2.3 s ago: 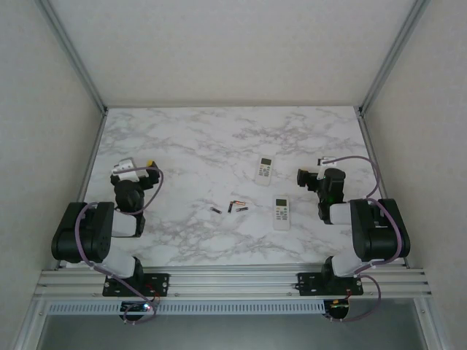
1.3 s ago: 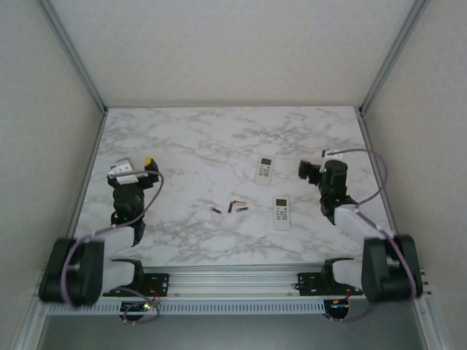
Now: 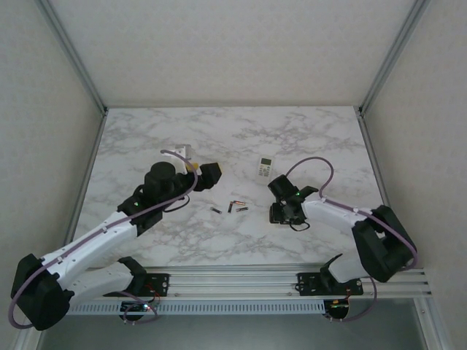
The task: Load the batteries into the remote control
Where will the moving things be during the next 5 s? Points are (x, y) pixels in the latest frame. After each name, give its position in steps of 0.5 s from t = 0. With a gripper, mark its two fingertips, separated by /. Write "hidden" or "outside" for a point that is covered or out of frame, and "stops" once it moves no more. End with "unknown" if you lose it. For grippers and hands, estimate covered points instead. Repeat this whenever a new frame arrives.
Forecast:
white remote control: (282, 212) (261, 191) (245, 178) (233, 174) (225, 170) (218, 169) (215, 160) (217, 146) (217, 139) stops
robot's left gripper: (198, 164)/(218, 163) (224, 154)/(235, 150) (239, 169)/(244, 166) (231, 169)/(234, 167) (220, 168)/(223, 165) (217, 166)/(220, 163) (181, 131)/(196, 120) (211, 128)/(213, 122) (215, 126)/(216, 125) (213, 122)/(215, 122) (215, 126)/(217, 125)
robot's right gripper: (276, 218)/(289, 218) (247, 191)/(257, 191) (239, 191)/(249, 189) (233, 192)/(250, 181) (228, 191)/(236, 180) (226, 182)/(229, 178) (244, 160)/(246, 158) (230, 147)/(231, 147) (226, 142)/(227, 146) (231, 149)/(236, 155) (225, 149)/(230, 155)

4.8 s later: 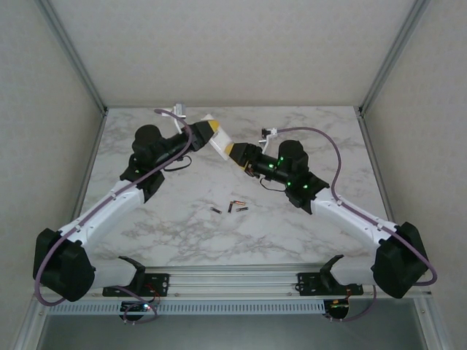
white remote control: (218, 137) (218, 141) (217, 143) (217, 142) (218, 143) (219, 146) (211, 142) (222, 152) (231, 165) (224, 170) (210, 177)
white battery cover: (226, 151) (227, 155) (228, 157) (228, 155) (229, 156) (231, 160) (250, 174) (274, 200) (285, 213) stops
robot's left gripper: (215, 124)/(216, 123) (212, 124)/(214, 124) (211, 129)/(211, 128) (209, 128)/(210, 127) (210, 129)/(211, 128) (211, 132)/(211, 131) (195, 126)/(196, 124) (215, 138)/(216, 137) (230, 156)/(232, 155) (213, 150)/(215, 148) (204, 166)/(206, 164)
robot's right gripper: (226, 150)/(231, 156) (225, 149)/(228, 151) (228, 153)/(229, 155) (229, 155)/(231, 157) (232, 157)/(233, 158) (233, 161)/(234, 162) (251, 173)/(252, 174) (278, 192)/(278, 193) (287, 210)/(291, 216) (300, 195)/(311, 209) (274, 187)/(290, 196)

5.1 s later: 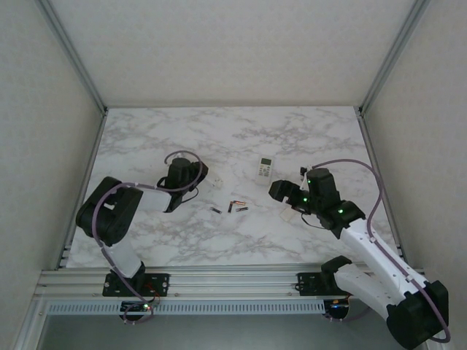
robot's left gripper: (202, 169)/(204, 166) (176, 181)/(187, 169) (185, 155)/(201, 152) (183, 175)/(196, 176) (181, 178)/(197, 178) (154, 176)/(175, 167) stops
robot's right gripper: (271, 189)/(288, 197) (266, 189)/(284, 197) (258, 189)/(276, 196) (258, 189)/(276, 196) (253, 192)/(272, 197) (212, 200)/(224, 195) (211, 207)/(218, 203) (209, 209)/(217, 204) (218, 189)/(231, 187) (215, 212)/(222, 212) (213, 214)/(217, 214)

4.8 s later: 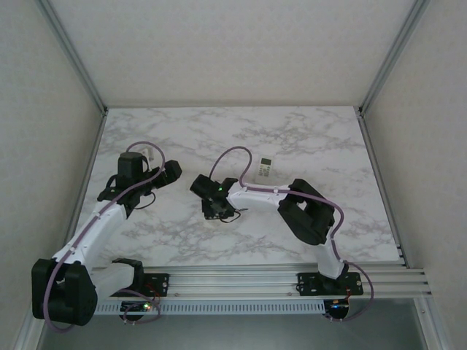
robot's left gripper: (156, 176)/(176, 167) (157, 177)/(177, 168) (171, 191)/(191, 184) (176, 191)/(193, 185) (176, 191)/(193, 185) (180, 186)/(194, 181) stops
robot's right gripper: (211, 214)/(217, 214) (215, 211)/(215, 211) (217, 184)/(218, 184) (214, 186)/(216, 186) (213, 188)/(217, 188) (215, 188)/(217, 189) (215, 187)/(216, 187) (215, 186)/(216, 186) (212, 181)/(217, 181) (216, 183)/(217, 183) (217, 184)/(218, 184)

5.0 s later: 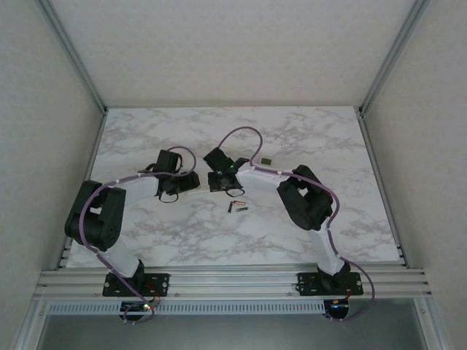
black and copper battery: (231, 207) (231, 207) (231, 207) (209, 206) (187, 204) (174, 203) hidden hidden hidden (214, 211) (218, 208)
robot's left gripper: (182, 186)/(196, 182) (176, 173)/(196, 167) (175, 172)/(197, 167) (175, 174)/(197, 168) (177, 186)/(195, 180) (163, 191)/(183, 184) (163, 198)/(177, 193) (170, 202)/(180, 199) (179, 200)/(179, 200) (204, 200)/(204, 200) (215, 207)/(217, 201)
robot's right gripper: (217, 184)/(218, 184) (230, 183)/(235, 184) (229, 206)/(234, 207) (229, 204)/(230, 204) (220, 169)/(220, 169) (223, 183)/(229, 183) (224, 179)/(232, 179) (224, 180)/(232, 180) (228, 178)/(237, 179) (250, 173)/(259, 175) (256, 175)/(266, 178)

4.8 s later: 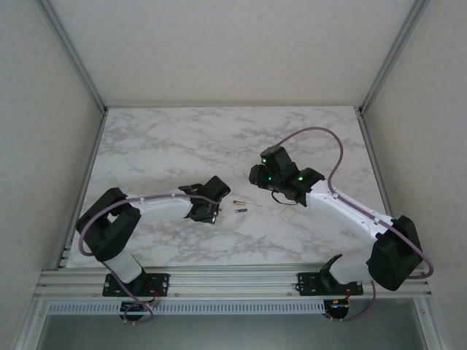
black and copper battery: (216, 209) (221, 205) (222, 206) (222, 206) (221, 206) (222, 207) hidden hidden hidden (217, 183) (217, 185)
robot's left gripper: (212, 208)/(212, 207) (212, 205)/(214, 197) (175, 150)/(193, 143) (172, 160)/(200, 167) (170, 161)/(198, 169) (167, 161)/(195, 168) (157, 157)/(185, 157) (171, 188)/(191, 178) (176, 192)/(193, 183) (179, 192)/(195, 184) (180, 190)/(195, 182)
robot's right gripper: (254, 174)/(264, 177) (256, 177)/(267, 180) (233, 195)/(240, 204) (225, 196)/(229, 205) (224, 201)/(226, 208) (225, 204)/(226, 208) (227, 202)/(228, 204) (212, 169)/(212, 169) (214, 171)/(215, 171) (216, 176)/(216, 176) (215, 179)/(218, 178)

